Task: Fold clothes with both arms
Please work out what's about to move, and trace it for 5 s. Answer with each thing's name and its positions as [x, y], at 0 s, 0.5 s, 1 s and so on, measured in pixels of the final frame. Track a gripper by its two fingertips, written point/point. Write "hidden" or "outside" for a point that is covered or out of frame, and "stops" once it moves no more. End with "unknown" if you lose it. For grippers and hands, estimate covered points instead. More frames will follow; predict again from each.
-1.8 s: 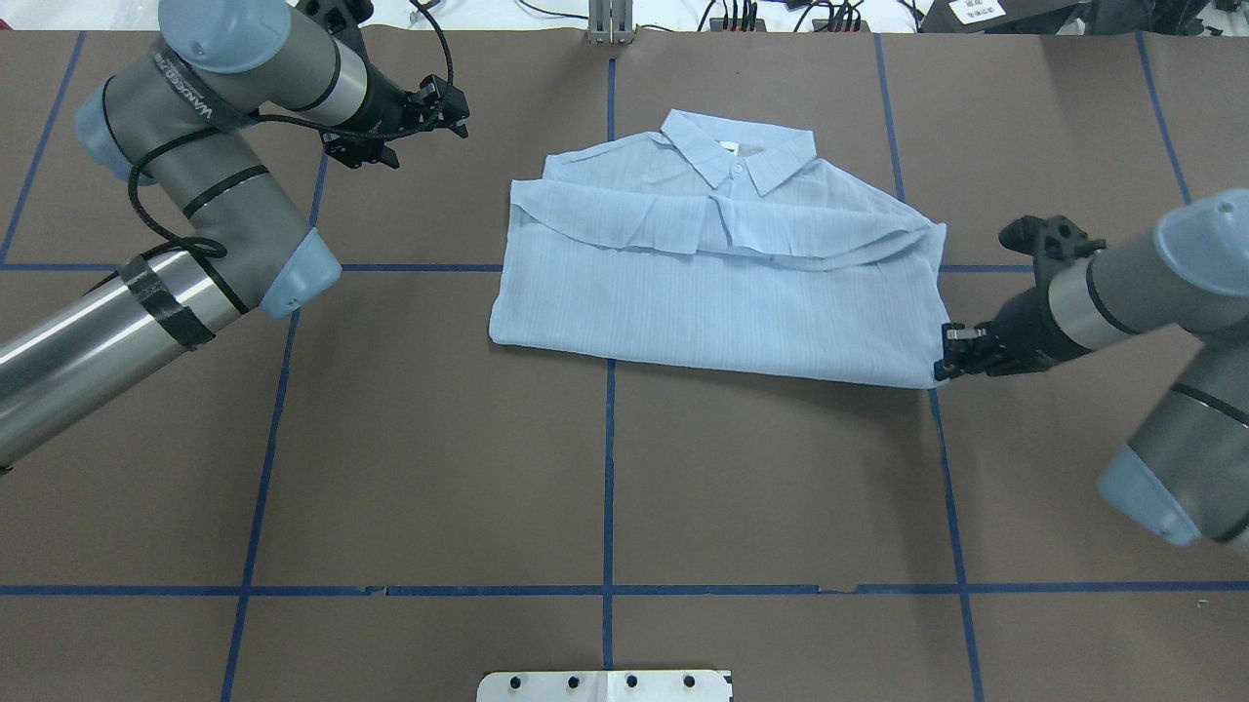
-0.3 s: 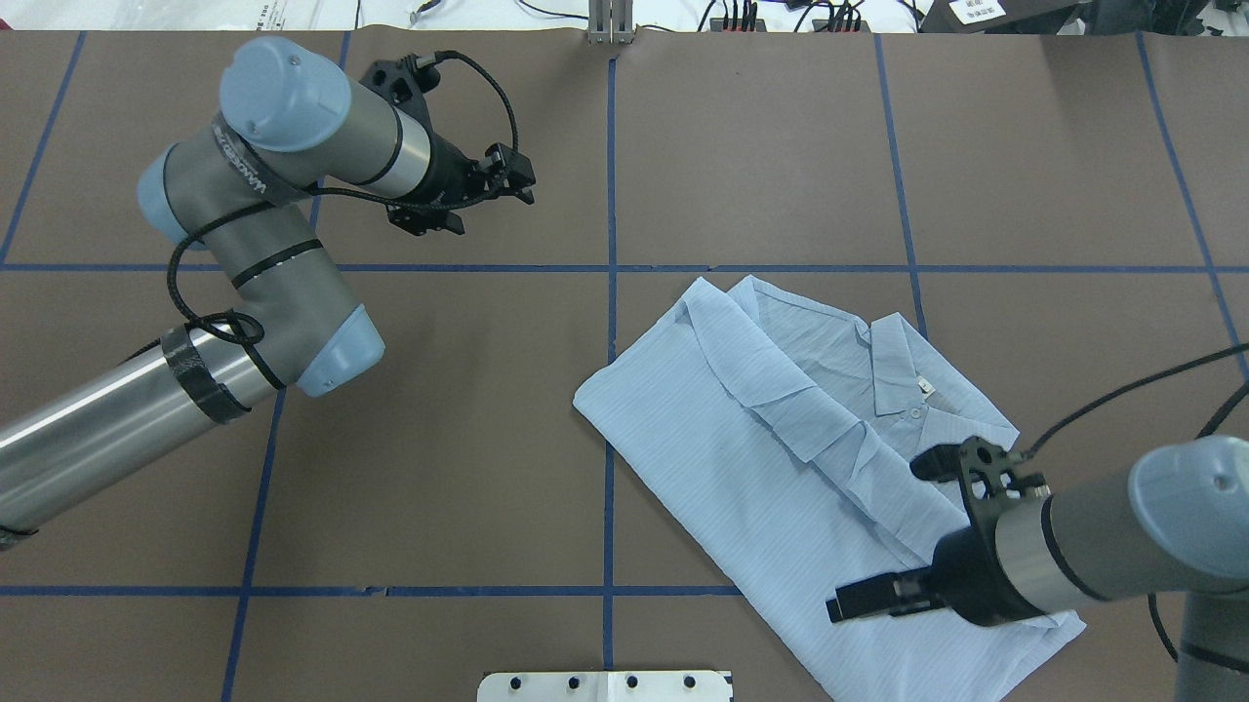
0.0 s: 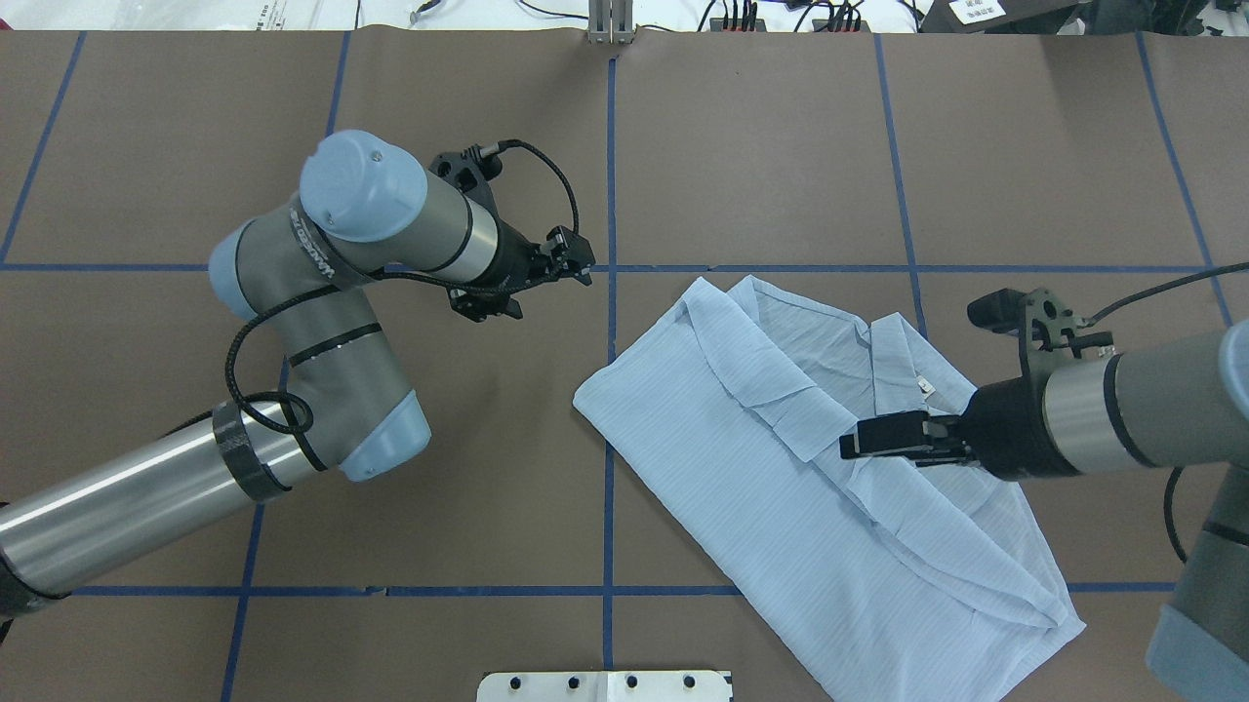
light blue shirt: [843, 487] [843, 487] [843, 487] [843, 487] [843, 487] [836, 483] [803, 465] [770, 447] [734, 424] [674, 370] [653, 342]
robot's left gripper: [524, 313]/[588, 282] [568, 402]/[625, 371] [575, 421]/[625, 395] [580, 419]/[620, 399] [582, 419]/[619, 400] [587, 418]/[618, 402] [611, 406]/[611, 406] [583, 343]/[583, 343] [521, 257]/[521, 257] [501, 176]/[501, 176] [527, 138]/[527, 138]
robot's right gripper: [844, 449]/[912, 456] [877, 375]/[945, 390] [881, 369]/[948, 385] [883, 370]/[950, 386] [883, 370]/[951, 386] [884, 370]/[952, 386] [887, 369]/[954, 386] [892, 363]/[960, 380] [896, 355]/[963, 373] stops

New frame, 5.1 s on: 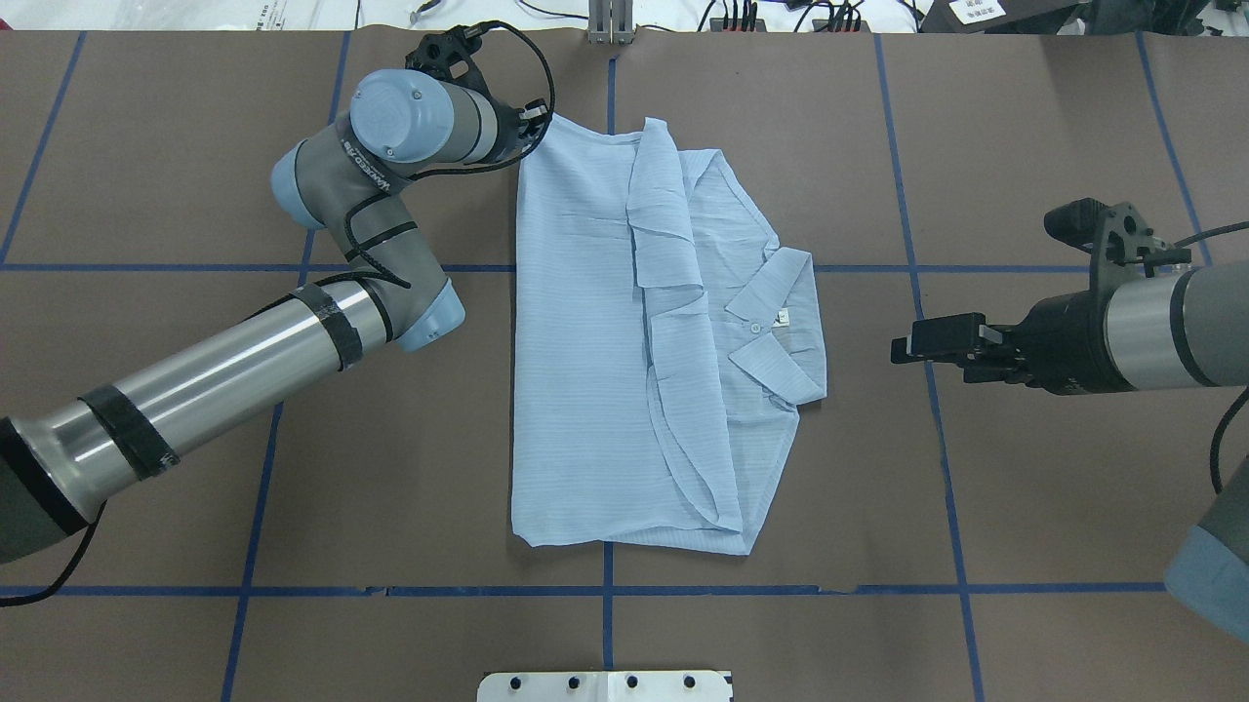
robot's left gripper: [528, 138]/[528, 138] [508, 138]/[540, 124] [435, 145]/[493, 123] [390, 196]/[455, 173] [385, 251]/[451, 228] [396, 275]/[462, 252] [405, 293]/[471, 270] [409, 294]/[475, 271] [417, 301]/[483, 278] [430, 315]/[496, 292] [436, 319]/[502, 297]
robot's right gripper: [894, 352]/[961, 370] [869, 341]/[936, 359] [830, 348]/[898, 362] [744, 382]/[821, 386] [674, 433]/[750, 421] [668, 467]/[740, 446] [673, 483]/[742, 459] [675, 493]/[744, 467] [683, 492]/[751, 466] [703, 466]/[771, 439] [736, 459]/[804, 433]

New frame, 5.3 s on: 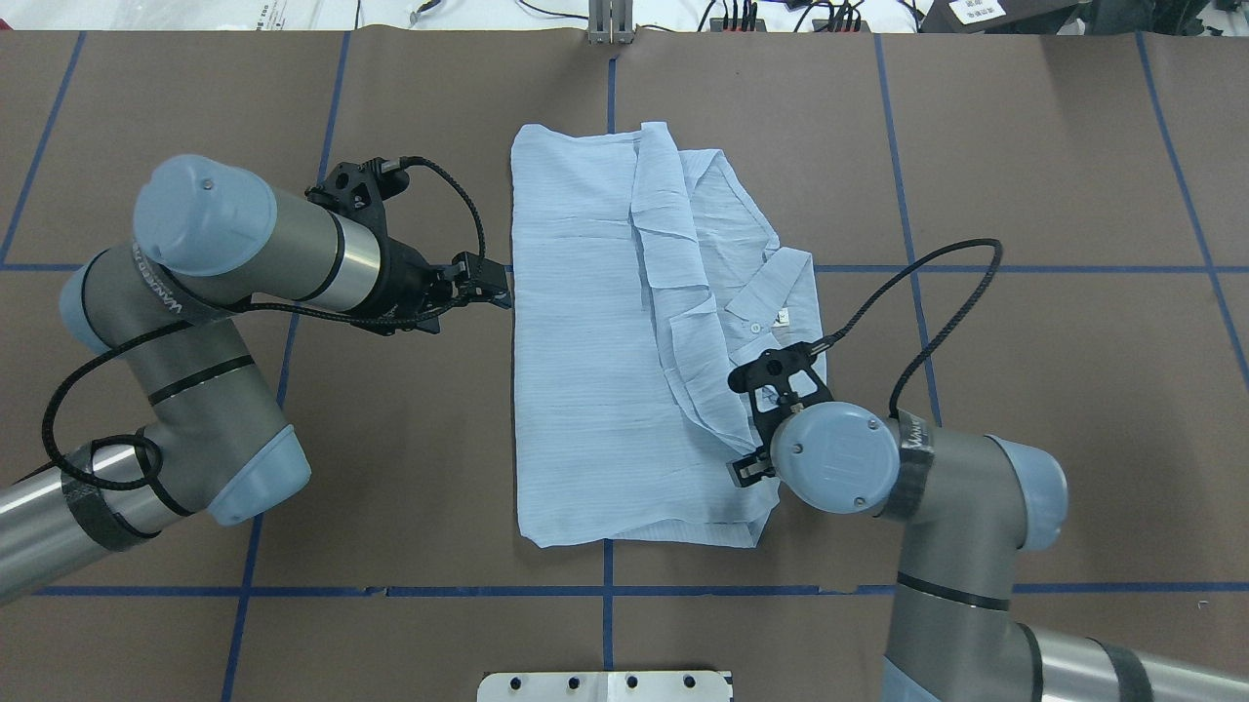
robot's left gripper: [451, 331]/[517, 308] [456, 333]/[523, 310] [454, 334]/[520, 311] [451, 335]/[516, 313] [450, 336]/[515, 314] [451, 335]/[516, 314] [455, 335]/[520, 312] [463, 331]/[529, 308] [465, 331]/[531, 307] [480, 379]/[546, 350] [509, 494]/[580, 463]
robot's right gripper: [805, 467]/[874, 439] [846, 436]/[918, 408] [741, 373]/[812, 345] [695, 346]/[760, 315] [710, 352]/[772, 318] [723, 358]/[784, 324] [747, 338]/[808, 304] [844, 269]/[908, 234] [819, 246]/[886, 212] [841, 310]/[912, 284] [842, 360]/[918, 343]

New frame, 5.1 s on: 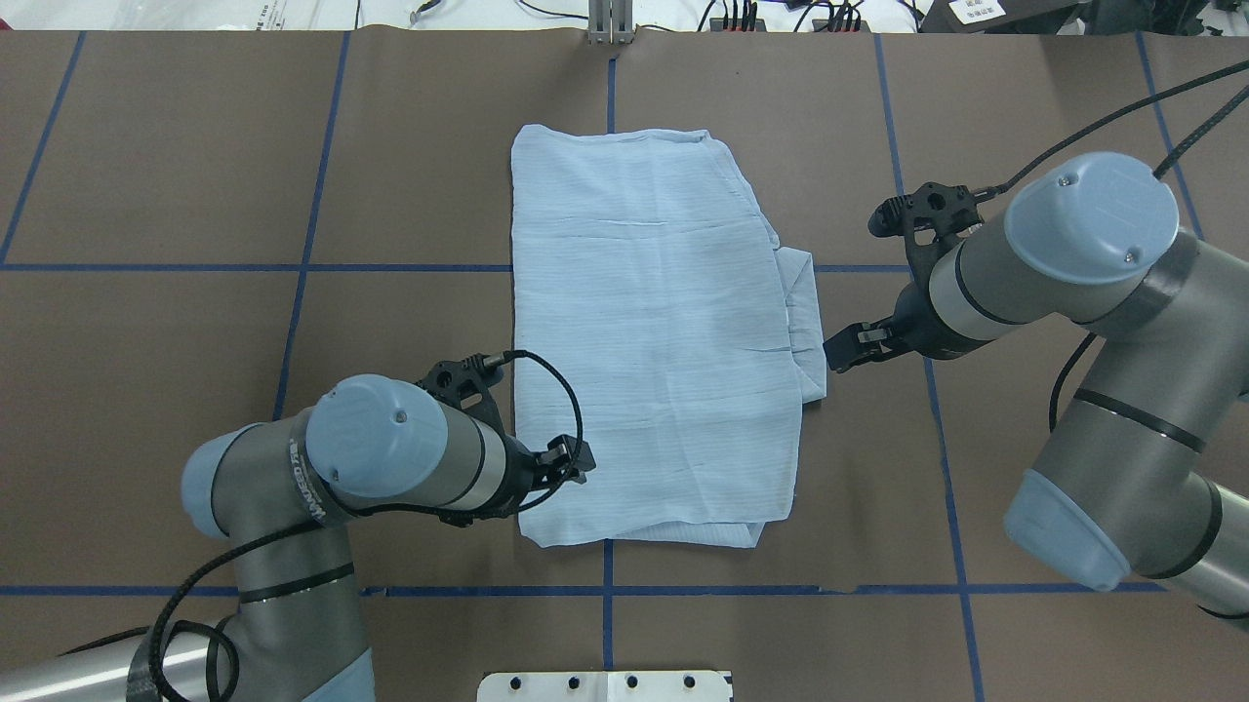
robot's left gripper: [509, 505]/[580, 474] [512, 547]/[577, 520] [516, 534]/[565, 514] [525, 527]/[560, 511] [548, 515]/[549, 514] [553, 502]/[554, 501] stops
robot's right gripper: [840, 363]/[917, 346] [833, 370]/[910, 355] [833, 370]/[911, 355] [834, 370]/[911, 355] [814, 377]/[892, 366] [741, 421]/[820, 438] [712, 453]/[779, 498] [708, 474]/[769, 524] [704, 492]/[765, 541] [690, 489]/[750, 538] [697, 486]/[756, 534]

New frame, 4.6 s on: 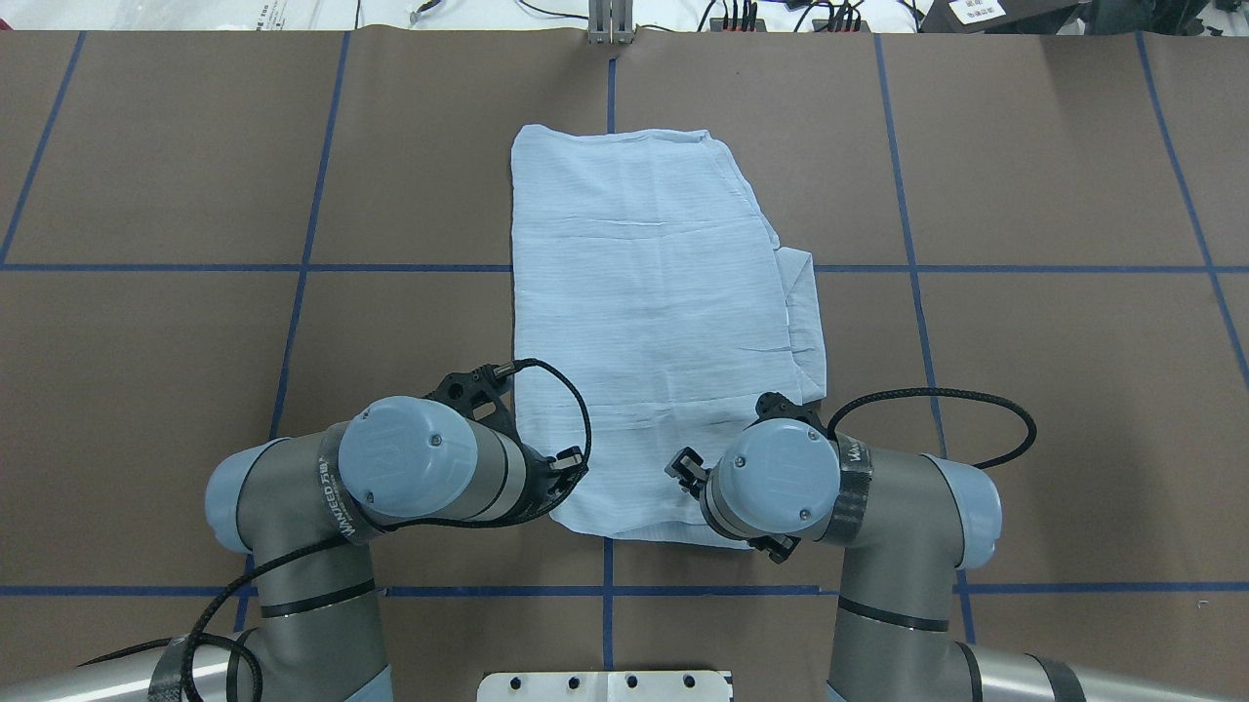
light blue shirt: [656, 341] [656, 341] [656, 341] [656, 341] [656, 341] [656, 341] [656, 341] [656, 341] [656, 341] [656, 363] [653, 399]
robot's left gripper: [555, 493]/[556, 493] [558, 493]/[558, 493] [558, 493]/[558, 492] [558, 493]/[559, 493] [558, 493]/[559, 492] [558, 492]/[559, 492] [558, 492]/[559, 492] [557, 492]/[558, 492] [557, 492]/[558, 492] [557, 495]/[558, 494] [524, 556]/[524, 556]
robot's right gripper: [691, 487]/[751, 535] [698, 485]/[757, 534] [700, 494]/[760, 542] [698, 507]/[759, 554] [700, 502]/[758, 548] [707, 502]/[752, 538] [713, 503]/[749, 532] [715, 507]/[741, 528] [728, 518]/[729, 519] [717, 521]/[718, 522] [698, 592]/[699, 593]

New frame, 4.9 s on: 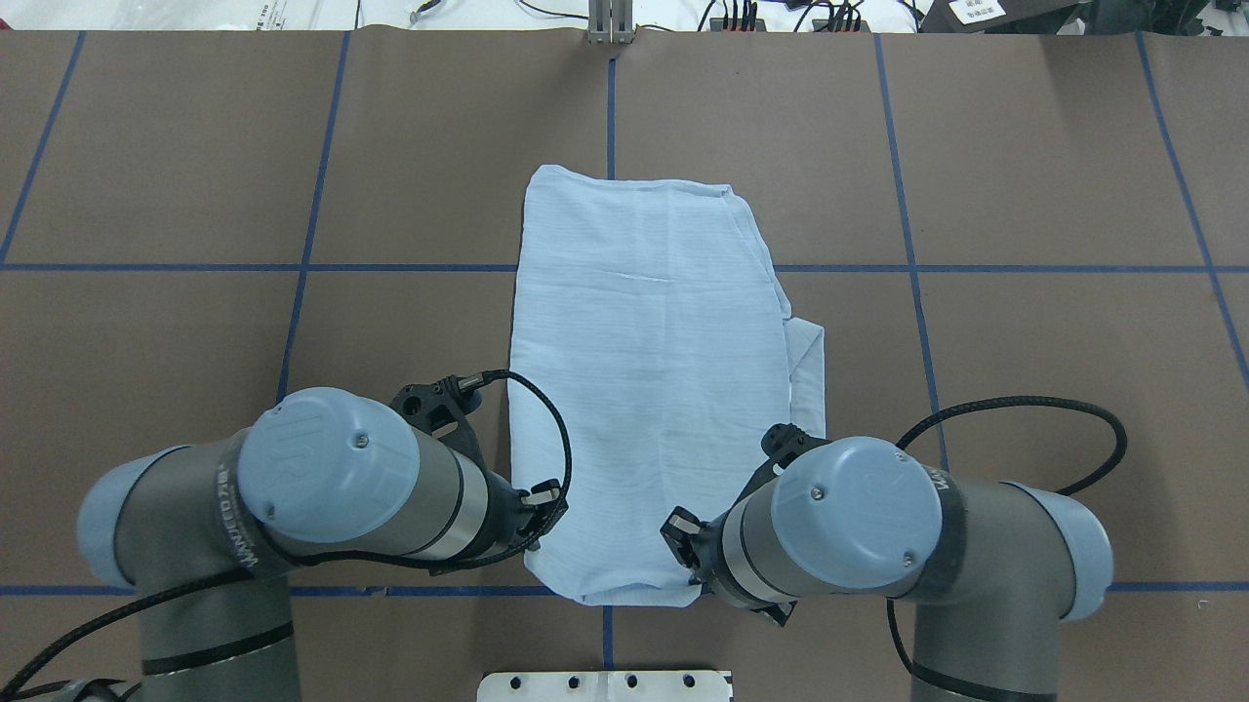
light blue shirt: [656, 384] [643, 459] [650, 427] [651, 401] [645, 387] [642, 381] stops
robot's left gripper: [532, 542]/[533, 541] [490, 631]/[491, 630] [507, 571]/[508, 571] [507, 404]/[508, 404] [519, 326]/[520, 325] [528, 284]/[529, 283] [530, 270]/[530, 270] [528, 270]/[532, 267] [483, 230]/[522, 207] [368, 208]/[434, 183] [182, 187]/[254, 181]
robot's right gripper: [700, 576]/[701, 577] [701, 651]/[702, 652] [706, 537]/[707, 538] [704, 398]/[705, 399] [696, 331]/[697, 332] [692, 301]/[693, 302] [682, 291]/[684, 292] [683, 283]/[685, 284] [670, 247]/[715, 272] [694, 223]/[763, 251] [876, 169]/[950, 171]

